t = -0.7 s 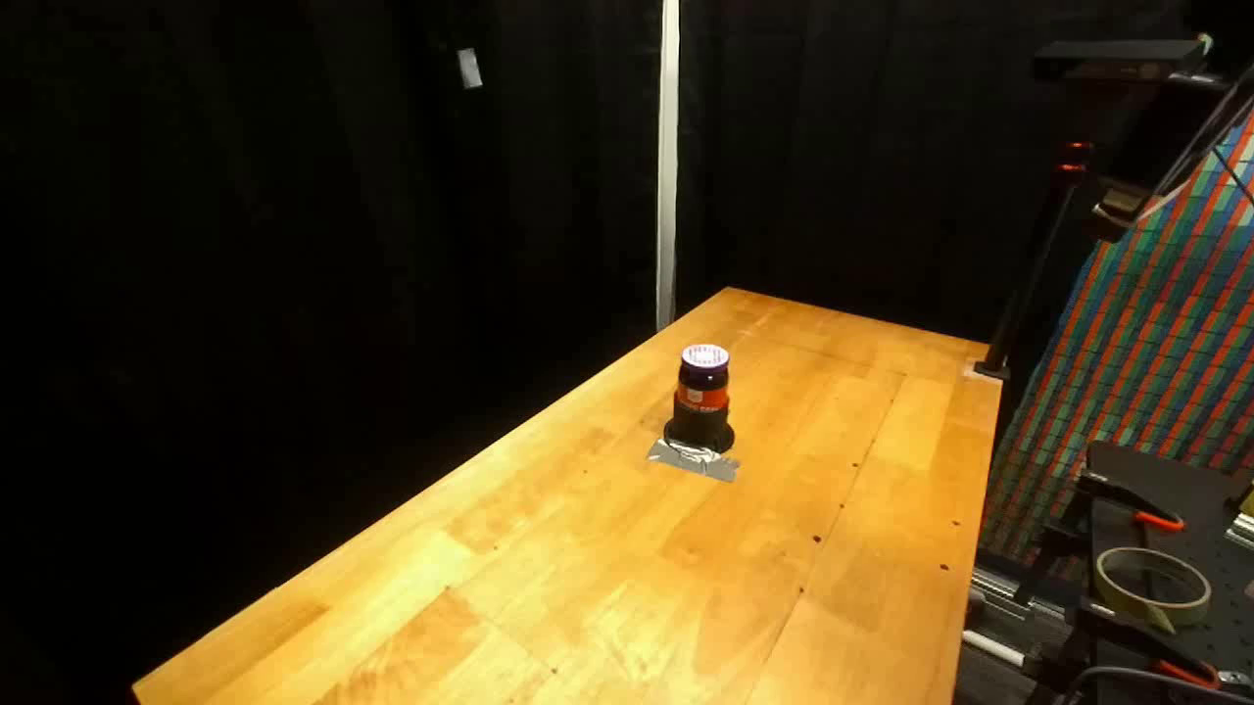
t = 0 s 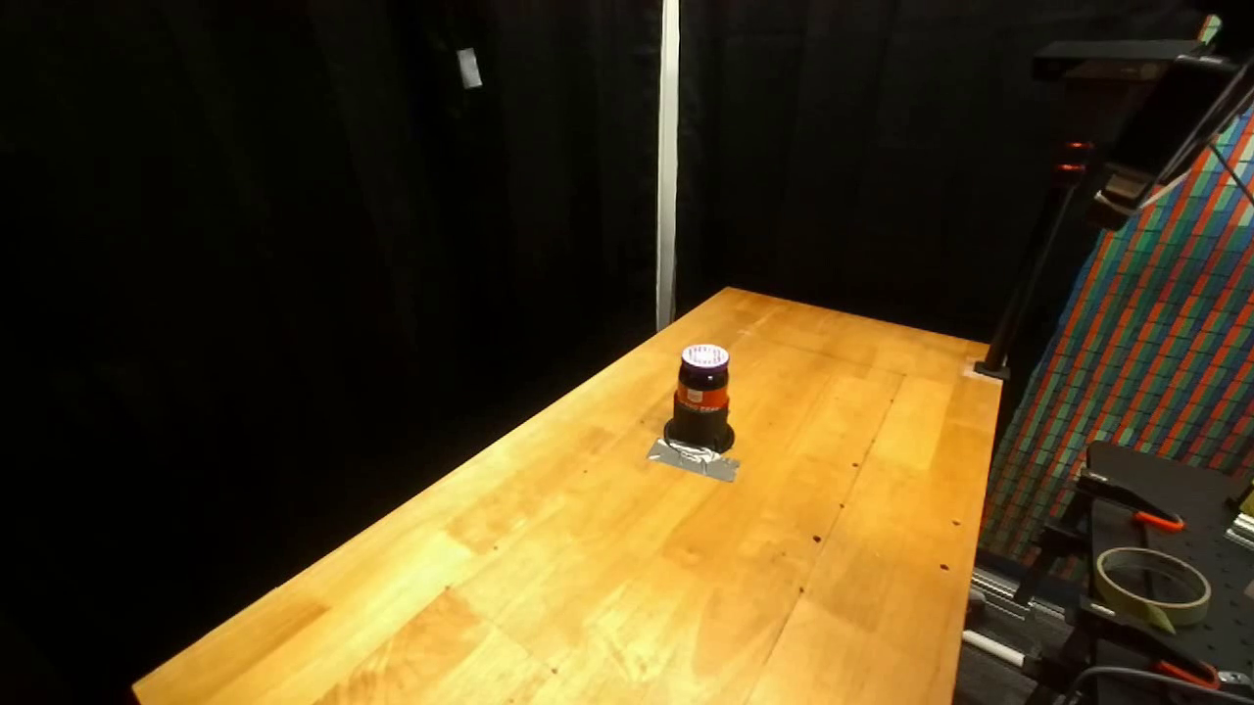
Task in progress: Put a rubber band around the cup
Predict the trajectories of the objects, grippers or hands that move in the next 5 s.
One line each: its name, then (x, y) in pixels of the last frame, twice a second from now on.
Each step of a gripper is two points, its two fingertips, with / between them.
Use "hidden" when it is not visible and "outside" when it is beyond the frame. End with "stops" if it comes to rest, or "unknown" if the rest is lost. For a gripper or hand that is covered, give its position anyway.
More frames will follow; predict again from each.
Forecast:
thin rubber band: (1103, 217) (976, 247) (848, 276) (728, 305) (712, 324) (698, 343) (695, 357) (699, 365) (714, 371) (726, 378) (725, 383)
gripper: (1150, 176)/(1096, 217) (1008, 184)/(962, 221) (818, 239)/(774, 261) (747, 296)/(704, 319) (726, 317)/(682, 340) (721, 333)/(678, 356) (716, 352)/(671, 374) (725, 363)/(680, 385) (739, 358)/(694, 379) (766, 383)/(722, 404) (766, 392)/(733, 406)

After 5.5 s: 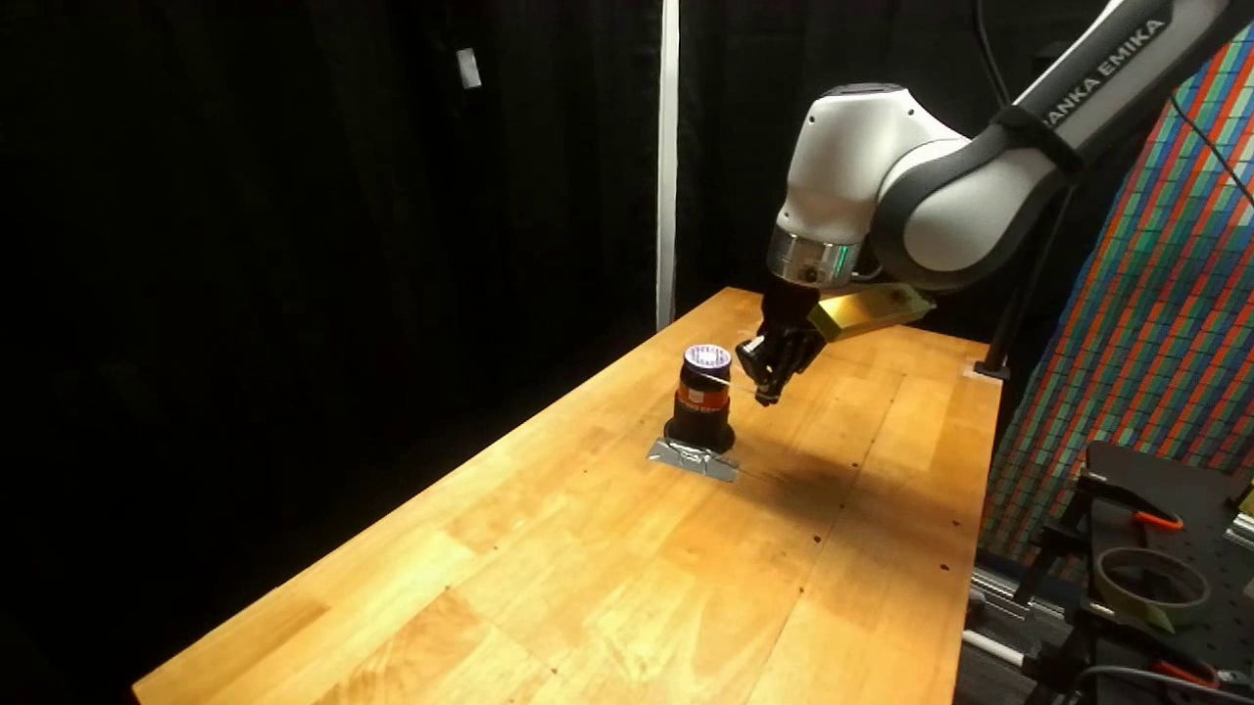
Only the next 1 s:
gripper: (770, 399)/(761, 402) (761, 375)/(757, 375) (747, 342)/(744, 341)

